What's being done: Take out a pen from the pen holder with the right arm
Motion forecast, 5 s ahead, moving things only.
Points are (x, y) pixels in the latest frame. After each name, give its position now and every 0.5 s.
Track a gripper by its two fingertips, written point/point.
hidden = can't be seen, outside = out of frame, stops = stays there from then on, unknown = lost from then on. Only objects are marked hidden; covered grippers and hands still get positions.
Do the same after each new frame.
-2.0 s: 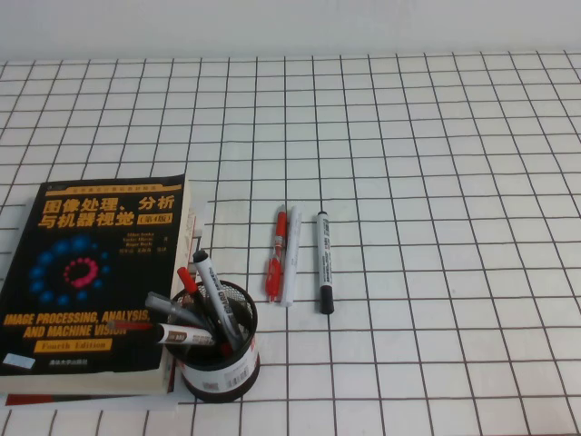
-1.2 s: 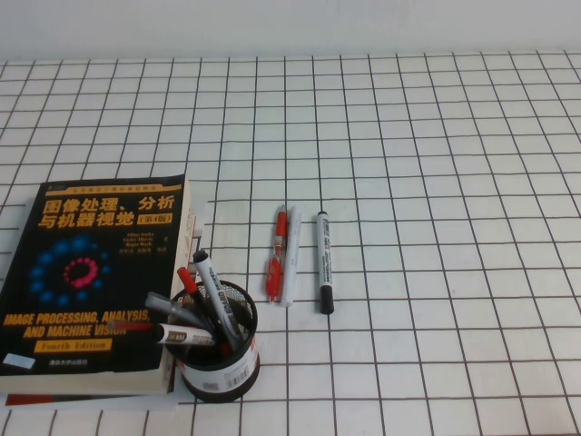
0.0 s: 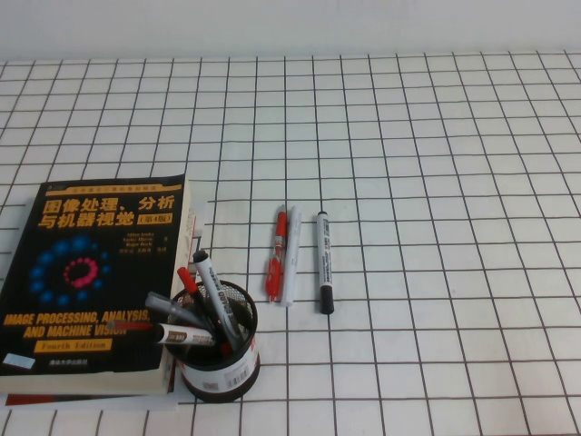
white marker with black cap: (221, 306) (221, 306) (221, 306) (221, 306) (221, 306) (221, 306) (221, 306) (221, 306) (221, 306) (226, 296) (238, 271)
black robot gripper: outside outside outside (483, 305)/(495, 332) (300, 284)/(308, 329) (214, 275)/(222, 330) (200, 274)/(208, 331) (193, 271)/(198, 327) (194, 271)/(195, 324) (194, 253)/(191, 309) (195, 209)/(188, 275)

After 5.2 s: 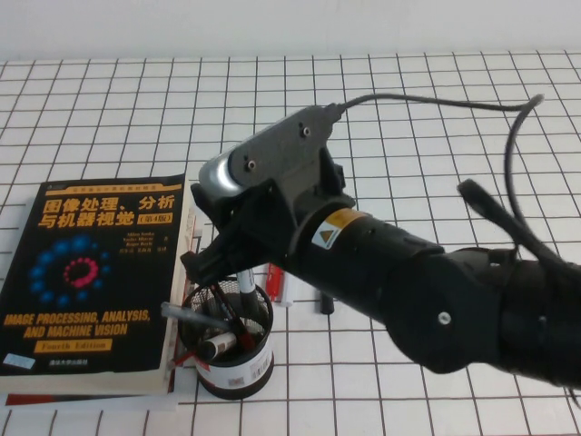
white marker with black cap: (242, 261) (313, 217) (319, 250) (312, 254) (306, 258) (314, 259) stops
black robot gripper: (196, 191)/(186, 262) (266, 130)/(273, 180) (275, 161)/(288, 192) (275, 167)/(285, 198) (275, 173)/(282, 205) (272, 153)/(288, 181) (354, 204)/(370, 231) outside outside outside outside

